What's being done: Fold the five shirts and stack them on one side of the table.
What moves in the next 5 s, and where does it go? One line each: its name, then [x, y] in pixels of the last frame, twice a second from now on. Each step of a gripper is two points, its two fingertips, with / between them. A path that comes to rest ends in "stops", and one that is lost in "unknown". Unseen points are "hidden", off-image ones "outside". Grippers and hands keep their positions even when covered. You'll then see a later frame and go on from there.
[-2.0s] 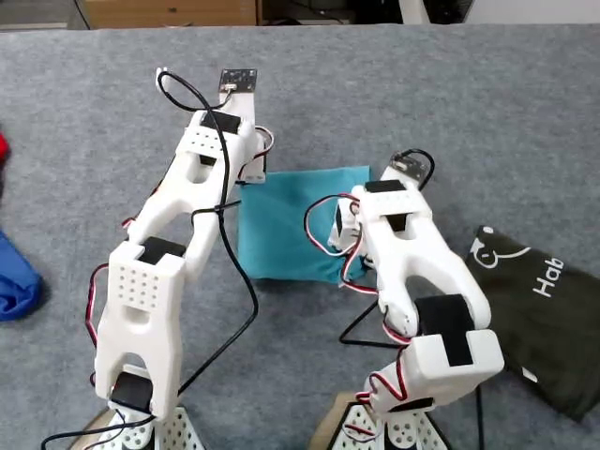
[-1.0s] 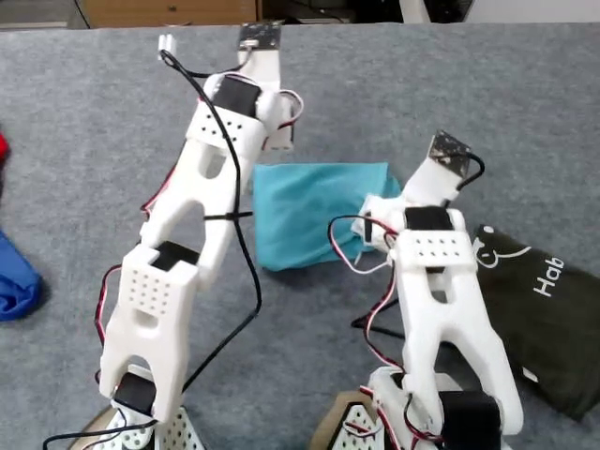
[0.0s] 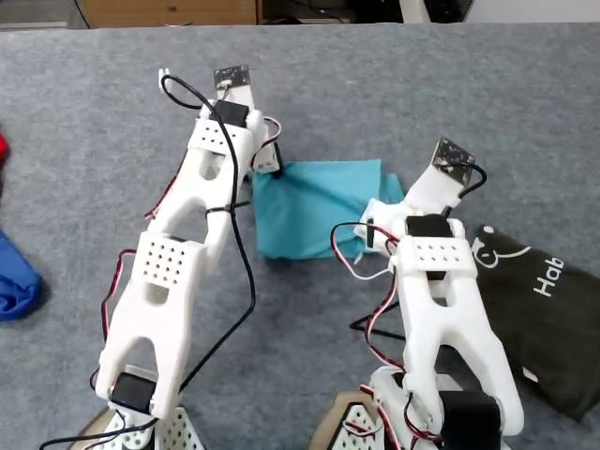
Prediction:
teal shirt: [326, 211] [328, 211] [348, 205] [444, 221] [533, 288] [542, 300] [547, 315] [544, 310] [537, 186] [507, 254] [535, 273]
left gripper: [268, 179]/[278, 178] [272, 180]/[279, 179] [295, 172]/[302, 172] [385, 199]/[391, 200] [468, 265]/[475, 266] [472, 270]/[480, 271] [468, 266]/[496, 266] [461, 253]/[489, 253] [370, 178]/[393, 180] [331, 162]/[354, 163] [343, 171]/[367, 172]
right gripper: [365, 249]/[370, 253] [365, 249]/[370, 253] [383, 235]/[388, 239] [476, 252]/[482, 257] [561, 323]/[566, 329] [574, 337]/[579, 343] [575, 337]/[580, 343] [566, 323]/[572, 328] [541, 166]/[548, 168] [522, 248]/[528, 253] [549, 288]/[555, 293]

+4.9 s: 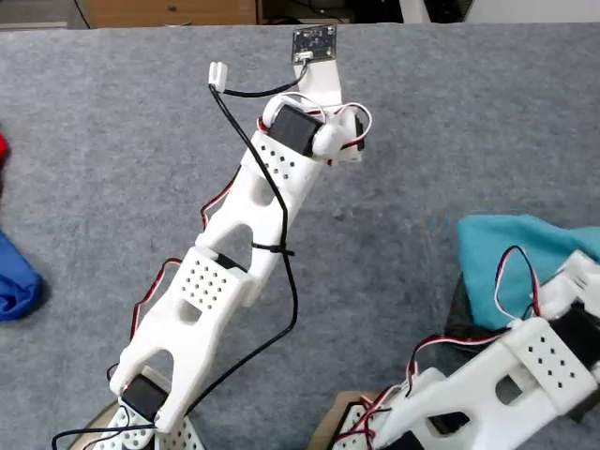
teal shirt: [534, 273] [537, 276] [532, 282] [533, 285] [533, 285] [533, 285] [532, 285] [492, 241] [376, 185] [291, 194] [277, 211]
left gripper: [334, 165]/[357, 166] [382, 194]/[406, 195] [436, 233]/[463, 229] [449, 255]/[476, 248] [459, 255]/[486, 243] [465, 260]/[487, 249] [466, 262]/[481, 254] [450, 213]/[460, 206] [349, 150]/[357, 144] [246, 159]/[254, 157] [187, 181]/[202, 178]
right gripper: [549, 288]/[555, 292] [549, 290]/[555, 294] [536, 324]/[542, 329] [536, 329]/[542, 334] [536, 330]/[542, 335] [536, 330]/[542, 335] [536, 330]/[542, 335] [511, 282]/[518, 286] [411, 209]/[420, 211] [332, 219]/[342, 217] [311, 221]/[325, 218]

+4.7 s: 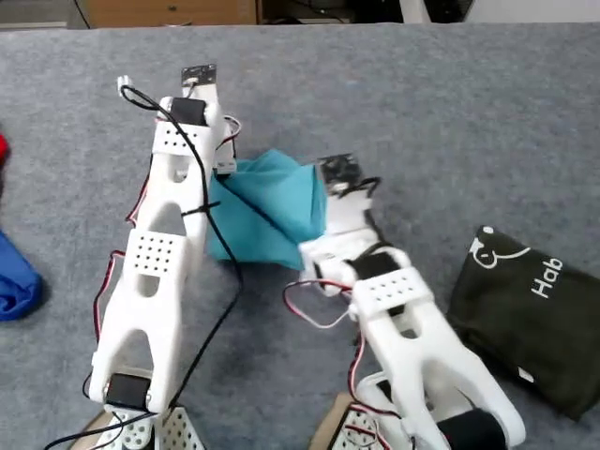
teal shirt: [275, 212] [279, 211] [283, 210] [287, 210] [289, 211] [292, 212] [292, 212] [289, 210] [294, 199] [293, 209] [293, 209]
left gripper: [217, 180]/[225, 179] [167, 182]/[187, 177] [118, 183]/[149, 176] [128, 197]/[162, 191] [176, 219]/[209, 218] [216, 241]/[248, 245] [223, 263]/[255, 268] [219, 267]/[250, 273] [195, 202]/[235, 205] [186, 176]/[228, 176] [200, 177]/[241, 178]
right gripper: [316, 243]/[326, 239] [308, 207]/[325, 205] [300, 172]/[323, 170] [301, 162]/[323, 161] [308, 170]/[324, 170] [317, 175]/[328, 175] [334, 170]/[347, 170] [314, 175]/[322, 174] [327, 151]/[335, 151] [313, 172]/[323, 171] [315, 190]/[330, 189]

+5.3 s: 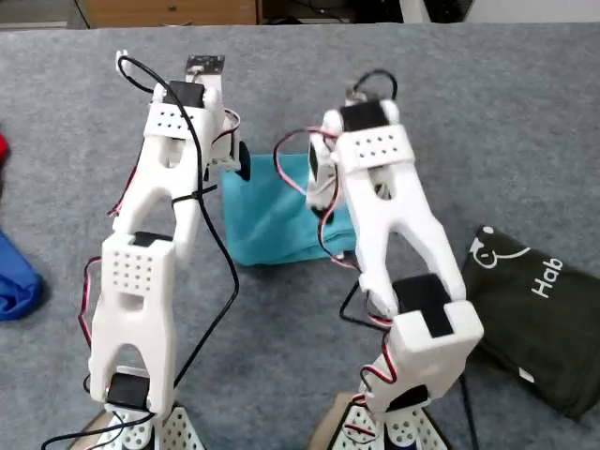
teal shirt: [293, 209] [291, 207] [290, 203] [290, 202] [289, 201] [289, 201] [290, 200] [287, 197] [278, 189] [286, 169] [319, 153]
left gripper: [206, 179]/[247, 181] [215, 174]/[255, 176] [215, 175]/[255, 177] [219, 180]/[253, 181] [222, 184]/[252, 184] [230, 186]/[247, 186] [234, 187]/[244, 187] [231, 188]/[238, 188] [228, 173]/[234, 173] [234, 151]/[241, 150] [264, 139]/[272, 136]
right gripper: [317, 214]/[334, 215] [306, 239]/[326, 240] [313, 234]/[328, 242] [313, 236]/[328, 244] [313, 237]/[328, 246] [313, 239]/[328, 247] [319, 236]/[331, 244] [319, 225]/[327, 230] [315, 199]/[322, 204] [326, 175]/[333, 180] [361, 158]/[368, 163]

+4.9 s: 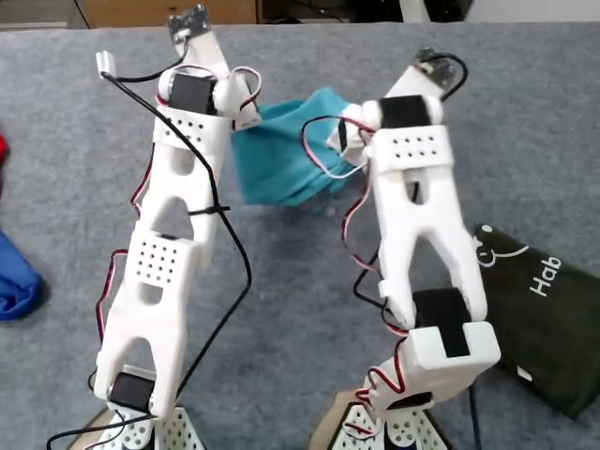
teal shirt: [295, 151] [413, 161] [468, 210] [508, 269] [531, 310] [529, 320] stops
left gripper: [242, 134]/[249, 131] [353, 159]/[360, 157] [412, 205]/[420, 204] [459, 256]/[468, 256] [484, 281]/[501, 280] [452, 243]/[481, 240] [295, 157]/[325, 155] outside outside outside outside
right gripper: [338, 157]/[345, 161] [453, 165]/[459, 171] [506, 218]/[513, 224] [545, 282]/[551, 288] [562, 321]/[570, 330] [546, 304]/[559, 322] [480, 263]/[498, 279] [399, 240]/[421, 248] [369, 238]/[393, 240] [366, 241]/[389, 241] [362, 244]/[386, 242]

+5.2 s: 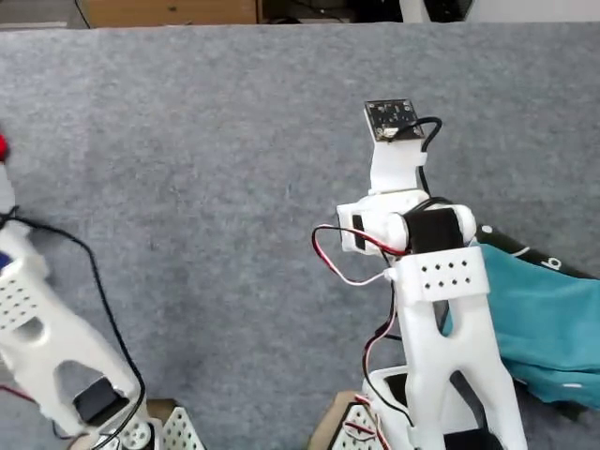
white printed shirt: hidden hidden [202, 183] [203, 183] [204, 183] [215, 181] [238, 178] [262, 174] [291, 178] [318, 186] [316, 193]
left gripper: outside outside [290, 180]/[313, 179] outside outside outside outside outside outside [197, 220]/[227, 220] [215, 235]/[226, 235]
right gripper: [361, 245]/[384, 243] [385, 241]/[408, 243] [409, 238]/[432, 243] [315, 225]/[337, 223] [221, 212]/[242, 204] [195, 197]/[213, 186] [270, 177]/[283, 170] [344, 158]/[353, 154] [412, 161]/[419, 160] [455, 176]/[461, 177] [413, 172]/[420, 173]

